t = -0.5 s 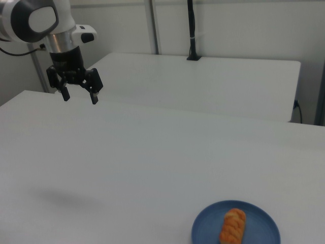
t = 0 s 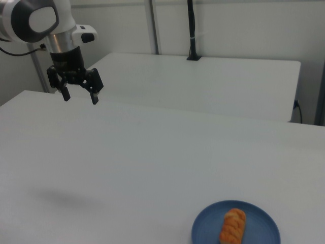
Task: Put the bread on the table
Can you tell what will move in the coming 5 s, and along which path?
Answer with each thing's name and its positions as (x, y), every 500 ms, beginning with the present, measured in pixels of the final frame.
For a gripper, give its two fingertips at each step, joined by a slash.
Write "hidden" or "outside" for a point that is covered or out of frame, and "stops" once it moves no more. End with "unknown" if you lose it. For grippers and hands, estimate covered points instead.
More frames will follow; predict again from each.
golden braided bread: (233, 228) (233, 228) (233, 228) (233, 228) (233, 228) (233, 228) (233, 228) (228, 221) (224, 213) (188, 182) (114, 134)
gripper: (96, 103)/(70, 101) (96, 105)/(70, 102) (108, 118)/(81, 115) (148, 149)/(119, 146) (223, 180)/(190, 177) (242, 206)/(210, 203) (250, 224)/(219, 220) (241, 231)/(229, 229) (237, 229)/(233, 229) (199, 180)/(196, 180) (114, 128)/(111, 128)

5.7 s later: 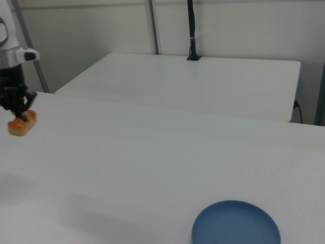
golden braided bread: (22, 123) (13, 141) (4, 159) (0, 168) (0, 170) stops
gripper: (23, 123)/(20, 123) outside outside outside outside outside (5, 141)/outside (9, 122)/outside (42, 110)/(26, 104) (69, 103)/(47, 99) (94, 104)/(68, 102)

